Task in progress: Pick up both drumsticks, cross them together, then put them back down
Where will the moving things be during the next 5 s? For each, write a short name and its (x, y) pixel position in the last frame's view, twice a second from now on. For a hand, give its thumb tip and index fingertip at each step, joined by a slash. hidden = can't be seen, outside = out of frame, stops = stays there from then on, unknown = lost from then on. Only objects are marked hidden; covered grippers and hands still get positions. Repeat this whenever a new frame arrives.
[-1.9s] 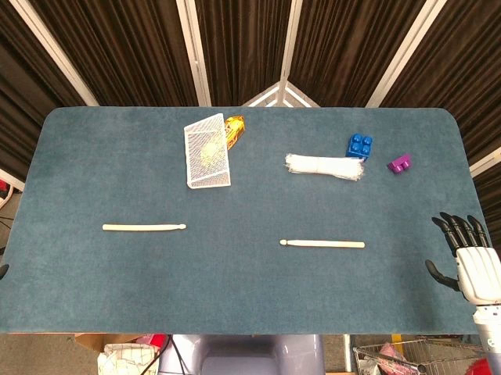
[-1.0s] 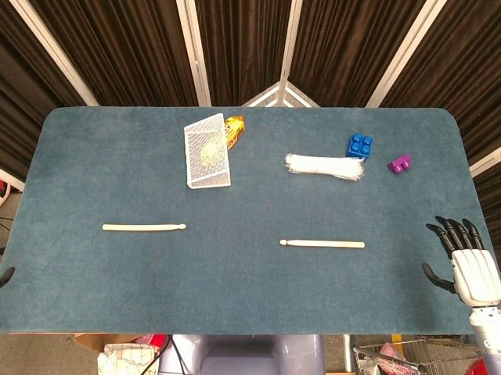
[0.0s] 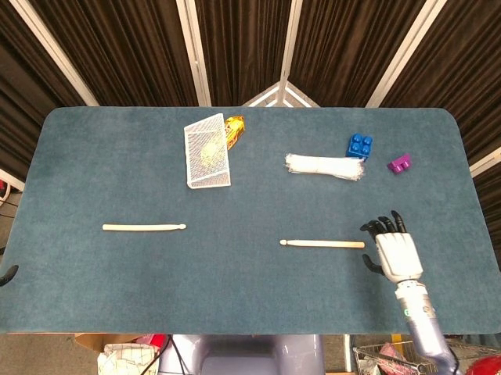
wooden drumstick: (323, 244) (323, 244) (323, 244) (323, 244) (322, 245) (319, 244) (319, 244) (315, 242) (318, 231) (340, 199) (347, 188)
left hand: (18, 266)/(0, 216) (18, 265)/(0, 215) (19, 264)/(1, 214) (19, 263)/(2, 212) (18, 263)/(1, 212) (19, 262)/(2, 212) (19, 263)/(2, 212) (23, 264)/(7, 212) (34, 260)/(25, 209) (71, 243)/(75, 200) (112, 235)/(118, 206)
right hand: (364, 255)/(361, 229) (350, 253)/(347, 231) (342, 251)/(338, 232) (340, 250)/(336, 235) (335, 249)/(331, 237) (331, 250)/(329, 239) (330, 251)/(328, 240) (327, 250)/(326, 239) (329, 241)/(331, 231) (347, 210)/(352, 200) (353, 199)/(358, 188)

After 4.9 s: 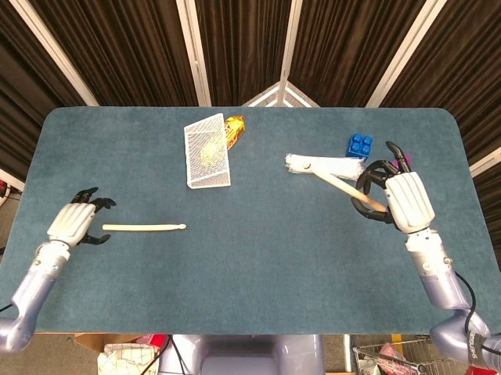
wooden drumstick: (144, 227) (144, 227) (144, 227) (145, 228) (145, 227) (145, 226) (144, 224) (149, 215) (159, 205) (179, 199) (204, 199)
wooden drumstick: (347, 188) (350, 187) (354, 186) (354, 188) (354, 191) (356, 192) (357, 192) (357, 187) (348, 178) (321, 168) (299, 172)
left hand: (110, 235)/(116, 204) (123, 236)/(126, 213) (132, 235)/(133, 222) (129, 233)/(129, 225) (128, 232)/(128, 225) (128, 232)/(128, 224) (128, 231)/(128, 223) (133, 222)/(133, 214) (144, 212)/(143, 204) (165, 206)/(163, 197) (187, 207)/(185, 198)
right hand: (352, 199)/(358, 188) (355, 198)/(361, 187) (358, 197)/(364, 187) (358, 199)/(364, 189) (359, 201)/(365, 191) (361, 202)/(366, 192) (362, 202)/(367, 192) (362, 198)/(368, 188) (355, 189)/(360, 179) (330, 178)/(335, 168) (311, 182)/(314, 171)

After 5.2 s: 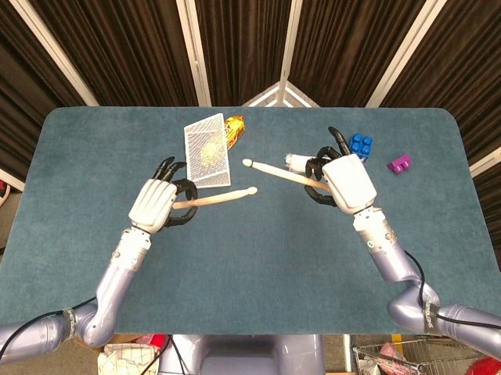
wooden drumstick: (213, 200) (229, 202) (244, 204) (251, 206) (234, 209) (189, 218) (164, 223) (162, 226) stops
wooden drumstick: (292, 177) (285, 185) (279, 192) (274, 196) (288, 195) (320, 206) (325, 222) (320, 228) stops
left hand: (196, 208)/(193, 198) (210, 209)/(208, 201) (224, 212)/(223, 203) (231, 214)/(230, 205) (213, 216)/(212, 207) (169, 223)/(169, 213) (146, 227)/(147, 218) (145, 230)/(147, 221) (147, 232)/(149, 222) stops
right hand: (305, 187)/(308, 176) (301, 194)/(303, 183) (295, 200)/(296, 189) (292, 203)/(293, 192) (305, 203)/(306, 192) (336, 211)/(334, 201) (340, 227)/(337, 217) (334, 232)/(330, 222) stops

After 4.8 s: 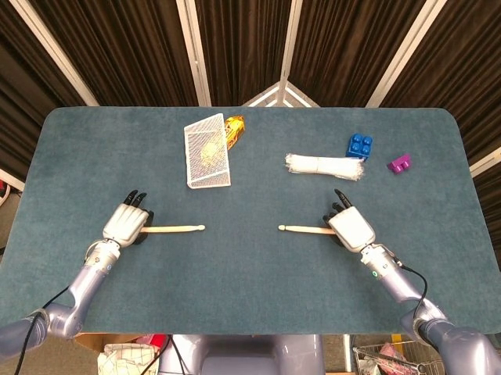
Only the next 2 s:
left hand: (147, 233)/(149, 224) (147, 233)/(150, 223) (145, 233)/(152, 218) (130, 240)/(144, 209) (113, 248)/(131, 207)
right hand: (332, 235)/(326, 224) (334, 235)/(329, 224) (337, 235)/(330, 221) (346, 232)/(338, 205) (356, 227)/(348, 189)

